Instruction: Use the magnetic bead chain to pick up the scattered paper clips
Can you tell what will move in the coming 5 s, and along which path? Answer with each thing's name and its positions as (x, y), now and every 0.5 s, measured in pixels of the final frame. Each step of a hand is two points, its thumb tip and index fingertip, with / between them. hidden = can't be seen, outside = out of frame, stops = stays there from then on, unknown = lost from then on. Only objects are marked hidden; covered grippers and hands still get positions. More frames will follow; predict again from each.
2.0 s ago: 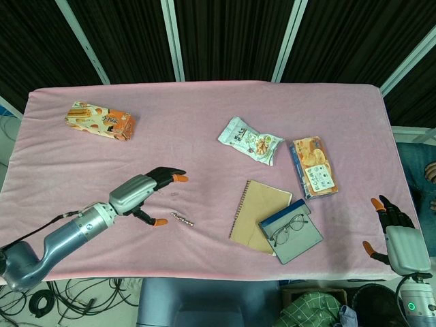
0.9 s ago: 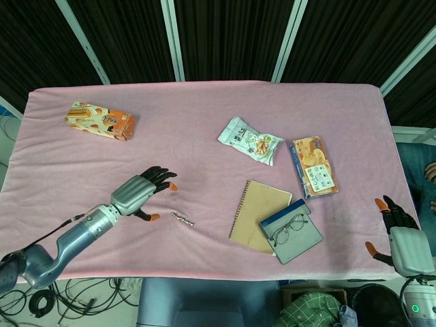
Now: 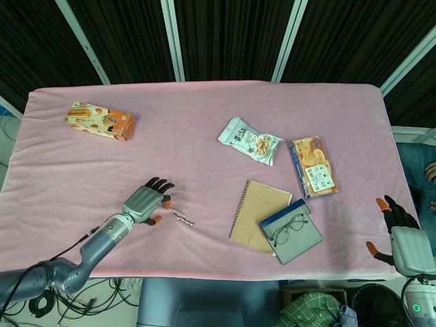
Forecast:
silver magnetic bead chain: (182, 219) (182, 219) (182, 219) (182, 219) (182, 219) (181, 219) (180, 215) (178, 206) (176, 196) (176, 191) (171, 185)
left robot hand: (160, 217)/(168, 208) (170, 217)/(175, 211) (170, 217)/(174, 212) (169, 217)/(173, 213) (171, 216)/(174, 214) (171, 215)/(173, 213) (171, 209)/(173, 207) (172, 202)/(174, 199) (173, 194)/(175, 192) (173, 189)/(175, 186) (169, 184)/(170, 182)

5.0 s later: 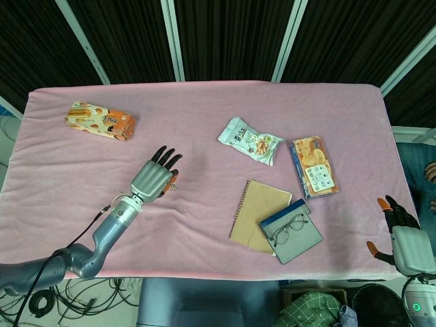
silver magnetic bead chain: (172, 185) (158, 184) (154, 188) (146, 184) (139, 181) (136, 181) (137, 182) (142, 183) (142, 182) (132, 184) (107, 189)
metal paper clip: (174, 189) (162, 190) (155, 193) (148, 189) (141, 187) (139, 187) (139, 187) (143, 187) (144, 187) (135, 189) (109, 193)
metal paper clip: hidden hidden hidden (144, 186) (144, 186) (144, 186) (144, 186) (144, 186) (145, 186) (136, 188) (110, 193)
left robot hand: (170, 184)/(171, 182) (155, 182)/(157, 180) (151, 186)/(152, 184) (144, 182)/(146, 180) (136, 179)/(137, 176) (133, 179)/(134, 177) (134, 181)/(135, 178) (140, 181)/(141, 178) (140, 180)/(142, 178) (129, 182)/(130, 180) (102, 188)/(104, 186)

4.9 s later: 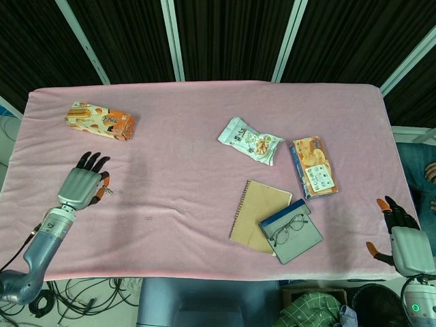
silver magnetic bead chain: (108, 189) (104, 189) (109, 188) (111, 188) (118, 190) (130, 202) (138, 210) (142, 213) (145, 214) (146, 213) (163, 203)
metal paper clip: (110, 193) (107, 193) (112, 192) (114, 192) (121, 193) (133, 205) (142, 214) (145, 217) (147, 218) (149, 216) (166, 206)
metal paper clip: (111, 193) (108, 192) (113, 192) (115, 191) (123, 193) (134, 205) (142, 213) (146, 216) (148, 217) (150, 216) (167, 205)
metal paper clip: (119, 191) (119, 191) (119, 192) (118, 192) (125, 193) (136, 206) (144, 214) (148, 217) (151, 218) (152, 216) (169, 205)
metal paper clip: (149, 219) (149, 219) (149, 219) (149, 219) (149, 219) (149, 219) (149, 219) (149, 219) (149, 219) (150, 217) (167, 206)
left robot hand: (104, 189)/(105, 186) (98, 186)/(99, 184) (104, 186)/(105, 184) (106, 185)/(108, 183) (114, 188)/(115, 185) (125, 200)/(126, 197) (134, 208)/(136, 206) (139, 211)/(141, 209) (141, 212)/(143, 211) (143, 211)/(145, 209) (161, 201)/(162, 199)

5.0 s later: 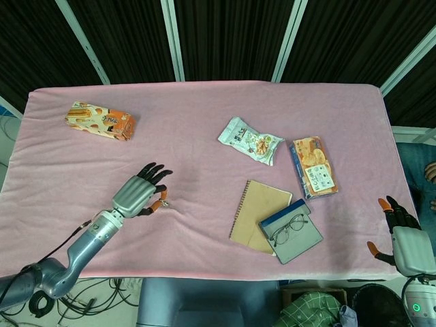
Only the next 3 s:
silver magnetic bead chain: (163, 203) (189, 200) (193, 200) (186, 202) stops
metal paper clip: (166, 206) (191, 203) (196, 204) stops
metal paper clip: (167, 205) (191, 202) (197, 203) stops
metal paper clip: (169, 205) (193, 202) (200, 204) stops
metal paper clip: (167, 206) (191, 204) (195, 205) stops
left robot hand: (161, 201)/(162, 199) (187, 197)/(188, 195) (189, 197)/(191, 195) (170, 197)/(182, 175) (137, 188)/(150, 157) (85, 210)/(89, 177) (50, 229)/(50, 193)

